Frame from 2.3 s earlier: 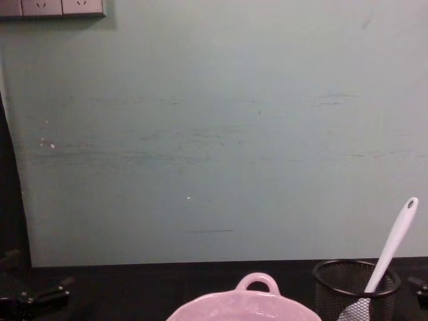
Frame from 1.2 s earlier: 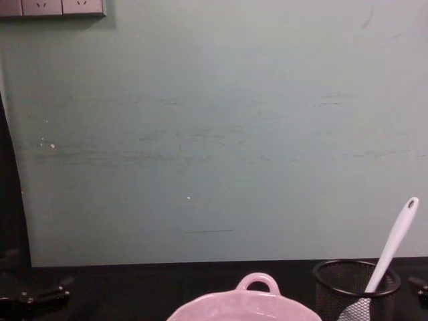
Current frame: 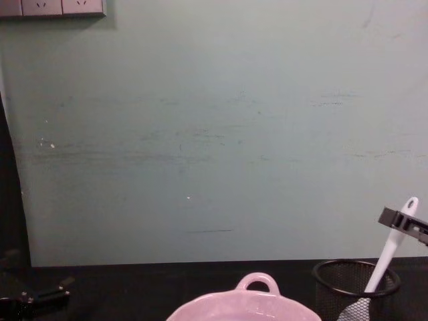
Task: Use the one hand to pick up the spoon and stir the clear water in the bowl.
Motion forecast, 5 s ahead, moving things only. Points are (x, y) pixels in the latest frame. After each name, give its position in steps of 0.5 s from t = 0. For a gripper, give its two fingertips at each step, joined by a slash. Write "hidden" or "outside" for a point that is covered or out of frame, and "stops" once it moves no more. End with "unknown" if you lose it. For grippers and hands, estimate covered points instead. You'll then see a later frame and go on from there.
white silicone spatula: (377, 276) (377, 276) (376, 276) (371, 268) (364, 231) (349, 182) (339, 162) (339, 160) (301, 199) (253, 247) (219, 276)
robot's right gripper: (386, 217)/(425, 233) (386, 209)/(414, 226) (405, 204)/(415, 211) (398, 195)/(403, 198) (376, 139)/(381, 139) (349, 86)/(354, 86) (334, 63)/(338, 63) (335, 64)/(340, 64) (287, 82)/(292, 82) (231, 140)/(236, 138) (205, 182)/(210, 180)

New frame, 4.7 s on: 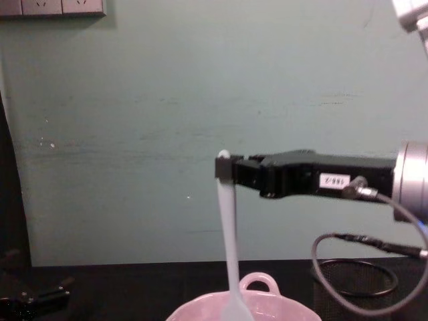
white silicone spatula: (233, 266) (209, 283) (241, 276) (273, 268) (251, 288) (201, 283) (235, 276) (270, 268) (231, 277) (201, 270) (227, 257)
robot's right gripper: (220, 166)/(225, 164) (199, 182)/(204, 181) (213, 172)/(218, 171) (261, 179)/(266, 177) (242, 188)/(246, 186) (189, 186)/(194, 184) (207, 179)/(212, 178) (257, 179)/(261, 177) (227, 183)/(232, 181) (182, 178)/(187, 177) (215, 169)/(220, 168)

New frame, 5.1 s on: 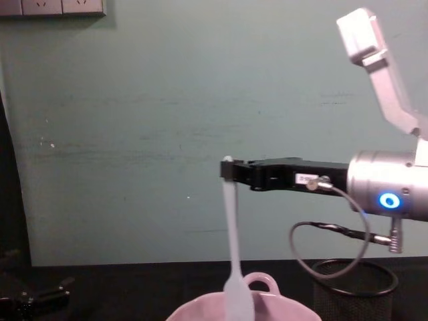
white silicone spatula: (235, 255) (268, 264) (215, 284) (210, 267) (219, 259) (249, 268) (241, 278) (205, 278) (222, 264) (268, 266) (253, 278)
robot's right gripper: (225, 168)/(230, 167) (260, 175)/(265, 174) (203, 183)/(208, 182) (174, 173)/(180, 171) (224, 165)/(228, 164) (267, 175)/(272, 173) (231, 185)/(236, 183) (180, 183)/(185, 181) (209, 174)/(214, 173) (264, 178)/(268, 177) (244, 184)/(249, 182)

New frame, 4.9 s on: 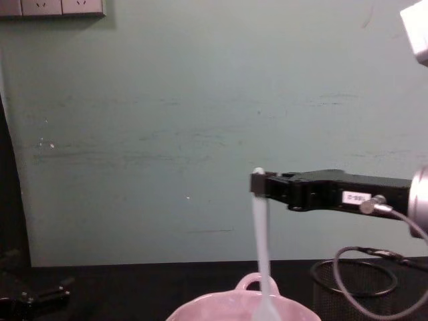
white silicone spatula: (265, 276) (206, 286) (208, 287) (226, 286) (244, 284) (222, 281) (203, 275) (238, 264) (241, 220) (249, 172) (287, 126)
robot's right gripper: (254, 181)/(259, 180) (186, 195)/(191, 193) (183, 185)/(188, 183) (237, 182)/(242, 180) (246, 189)/(251, 187) (198, 196)/(204, 194) (188, 185)/(193, 183) (234, 175)/(239, 174) (235, 141)/(240, 140) (243, 81)/(249, 81) (281, 26)/(287, 25)

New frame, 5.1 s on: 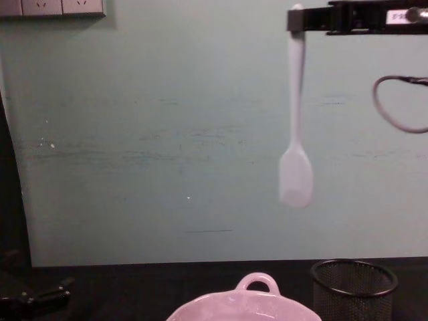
white silicone spatula: (296, 116) (330, 148) (356, 186) (352, 236) (356, 261) (364, 269) (372, 275) (379, 278) stops
robot's right gripper: (292, 21)/(297, 21) (341, 25)/(346, 24) (357, 92)/(362, 92) (360, 147)/(365, 148) (372, 175)/(376, 177) (380, 188)/(384, 190) (389, 202)/(403, 207) (389, 214)/(421, 226) outside outside (409, 266)/outside

